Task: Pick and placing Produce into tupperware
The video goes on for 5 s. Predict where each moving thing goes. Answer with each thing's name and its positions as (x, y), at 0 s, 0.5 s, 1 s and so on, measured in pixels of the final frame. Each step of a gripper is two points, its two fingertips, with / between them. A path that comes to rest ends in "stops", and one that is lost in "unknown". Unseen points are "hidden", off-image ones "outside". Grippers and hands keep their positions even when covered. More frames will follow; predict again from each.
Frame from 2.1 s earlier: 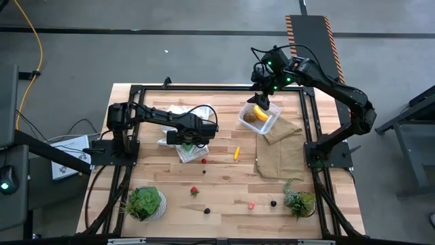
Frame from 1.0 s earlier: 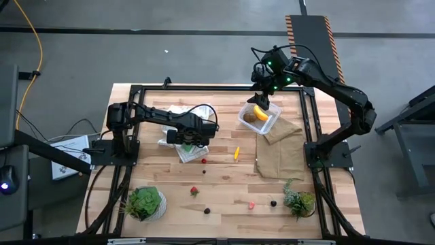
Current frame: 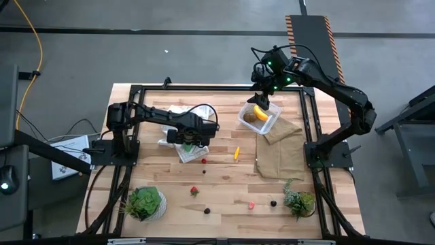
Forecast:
green toy vegetable with yellow top: (188, 142) (194, 129) hidden hidden (164, 83) (162, 91) (182, 99) (199, 106) (203, 106) (205, 106) (208, 108)
robot's left gripper: (184, 142)/(191, 143) (194, 123)/(202, 125) (196, 105)/(204, 109) (183, 93)/(191, 98) (156, 79)/(164, 84) (167, 95)/(172, 99) (192, 109)/(194, 114) (204, 104)/(205, 110) (207, 104)/(207, 109) (208, 104)/(208, 110) (211, 106)/(211, 112)
robot's right gripper: (247, 102)/(249, 91) (247, 101)/(249, 91) (248, 98)/(251, 88) (246, 97)/(249, 88) (235, 104)/(237, 95) (227, 108)/(230, 100) (221, 109)/(222, 101) (215, 103)/(215, 97) (211, 107)/(210, 100) (209, 106)/(209, 98) (206, 106)/(206, 98)

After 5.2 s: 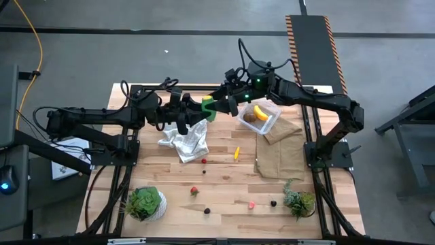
green toy vegetable with yellow top: (209, 108) (209, 107) (209, 107) (209, 107) (209, 107) (208, 107) (208, 107) (208, 102) (207, 94) (214, 84) (232, 88)
robot's left gripper: (211, 107)/(211, 112) (211, 105)/(212, 111) (211, 105)/(212, 110) (211, 105)/(212, 110) (211, 105)/(212, 110) (211, 104)/(212, 110) (211, 103)/(212, 111) (212, 111)/(212, 120) (212, 113)/(212, 122) (205, 112)/(207, 122) (193, 110)/(199, 119)
robot's right gripper: (205, 107)/(205, 99) (205, 107)/(205, 99) (205, 106)/(204, 98) (205, 106)/(204, 100) (205, 105)/(204, 100) (205, 105)/(204, 100) (205, 105)/(204, 100) (204, 101)/(204, 96) (203, 90)/(204, 85) (208, 80)/(211, 75) (227, 90)/(231, 86)

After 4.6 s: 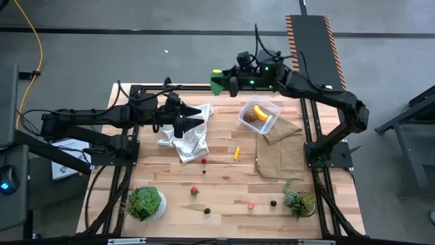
green toy vegetable with yellow top: (217, 82) (236, 90) (250, 97) (255, 102) (258, 109) (260, 118) (260, 118) (260, 119) (259, 122) hidden (259, 122)
robot's left gripper: (201, 111)/(204, 120) (193, 111)/(199, 119) (193, 111)/(199, 119) (193, 112)/(199, 120) (193, 112)/(199, 120) (193, 111)/(199, 119) (192, 112)/(199, 120) (192, 112)/(199, 120) (192, 116)/(198, 124) (193, 121)/(197, 131) (193, 124)/(196, 134)
robot's right gripper: (212, 78)/(215, 75) (231, 93)/(235, 89) (244, 96)/(248, 91) (245, 102)/(249, 96) (252, 111)/(256, 106) (254, 115)/(258, 111) (253, 116)/(258, 112) (253, 117)/(259, 112) (246, 101)/(252, 97) (243, 133)/(244, 129) (255, 158)/(260, 154)

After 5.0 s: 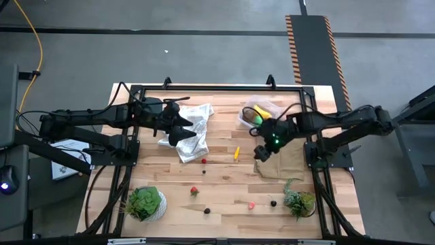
robot's right gripper: (255, 158)/(260, 154) (267, 176)/(275, 172) (269, 189)/(277, 184) (266, 196)/(273, 188) (269, 208)/(276, 200) (271, 207)/(278, 200) (269, 206)/(276, 199) (270, 205)/(276, 198) (268, 208)/(275, 201) stops

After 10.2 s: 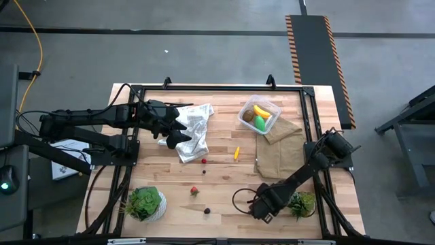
robot's right gripper: (276, 209)/(280, 204) (275, 209)/(280, 204) (276, 210)/(280, 205) (276, 210)/(280, 205) (277, 210)/(280, 206) (273, 208)/(276, 205) (264, 198)/(267, 195) (263, 196)/(266, 193) (263, 199)/(268, 193) stops

